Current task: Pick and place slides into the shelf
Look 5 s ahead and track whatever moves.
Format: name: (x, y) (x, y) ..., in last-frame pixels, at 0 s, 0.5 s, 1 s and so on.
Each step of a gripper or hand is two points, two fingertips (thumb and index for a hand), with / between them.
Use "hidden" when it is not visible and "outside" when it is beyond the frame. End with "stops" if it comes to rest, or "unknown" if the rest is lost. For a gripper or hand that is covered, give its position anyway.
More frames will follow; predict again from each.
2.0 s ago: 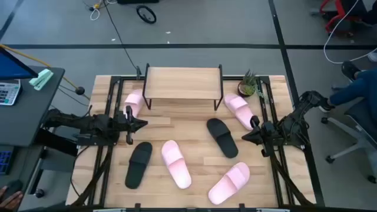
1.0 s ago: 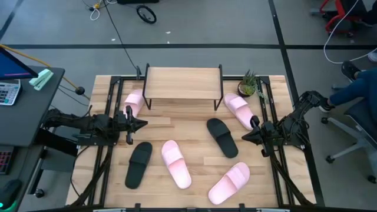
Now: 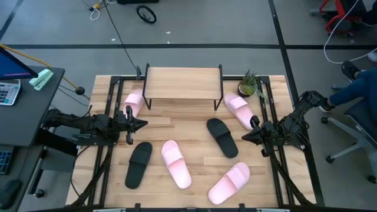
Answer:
robot's left gripper: (148, 122)/(148, 124) (148, 122)/(148, 123) (148, 122)/(148, 124) (148, 125)/(148, 126) (148, 128)/(148, 128) (146, 137)/(146, 138) (138, 106)/(139, 108) (125, 90)/(126, 94) (127, 97)/(129, 105) (131, 97)/(132, 105) (132, 95)/(132, 102)

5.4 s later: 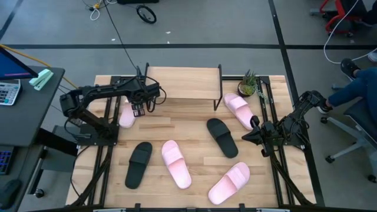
robot's left gripper: (135, 98)/(136, 104) (126, 100)/(127, 106) (113, 101)/(117, 106) (125, 100)/(128, 104) (119, 98)/(122, 101) (127, 98)/(130, 101) (126, 94)/(127, 98) (129, 86)/(132, 89) (131, 82)/(136, 81) (132, 84)/(137, 82) (136, 79)/(139, 76)

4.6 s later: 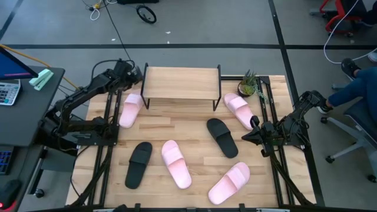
robot's left gripper: (133, 83)/(137, 81) (135, 79)/(138, 76) (130, 78)/(134, 74) (130, 99)/(132, 96) (132, 101)/(133, 97) (133, 99)/(134, 95) (122, 105)/(123, 102) (126, 107)/(128, 103) (127, 108)/(129, 102) (126, 111)/(128, 105) (130, 105)/(131, 99)

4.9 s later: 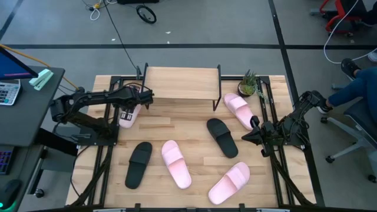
pink slide: (132, 108) (132, 108) (132, 108) (132, 108) (132, 108) (132, 108) (132, 108) (132, 105) (132, 99) (131, 88) (134, 78)
robot's left gripper: (129, 105)/(131, 99) (133, 104)/(133, 99) (129, 105)/(129, 100) (130, 104)/(130, 98) (129, 105)/(130, 100) (132, 103)/(132, 98) (131, 101)/(131, 99) (134, 95)/(134, 95) (132, 90)/(131, 89) (123, 80)/(123, 79) (118, 72)/(118, 72)

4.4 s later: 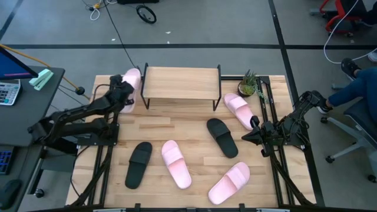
pink slide: (130, 90) (134, 80) (137, 70) (140, 61) (158, 60) (158, 69) (163, 73) (164, 75) (165, 76) (168, 78) (168, 81)
robot's left gripper: (126, 82)/(125, 81) (117, 75)/(116, 74) (118, 64)/(118, 64) (134, 53)/(133, 53) (156, 49)/(156, 49) (155, 60)/(154, 59) (161, 65)/(161, 64) (162, 65)/(162, 64) (162, 68)/(162, 64) (171, 71)/(170, 65) (168, 74)/(168, 70)

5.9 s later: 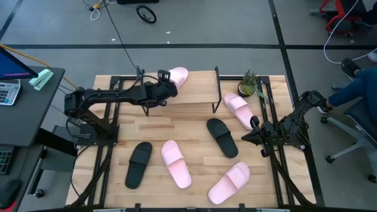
hand on the right: outside outside outside outside outside outside outside outside (12, 29)/(11, 34) (54, 21)/(51, 24) outside
robot's left gripper: (168, 84)/(169, 81) (164, 90)/(166, 88) (160, 94)/(163, 94) (163, 92)/(166, 93) (162, 87)/(164, 90) (161, 84)/(165, 87) (163, 83)/(166, 86) (164, 78)/(165, 80) (168, 77)/(167, 80) (170, 77)/(170, 81) (174, 76)/(174, 79)
robot's right gripper: (242, 139)/(242, 138) (242, 139)/(242, 138) (242, 139)/(242, 138) (242, 139)/(242, 138) (242, 139)/(242, 138) (246, 133)/(246, 132) (243, 121)/(243, 120) stops

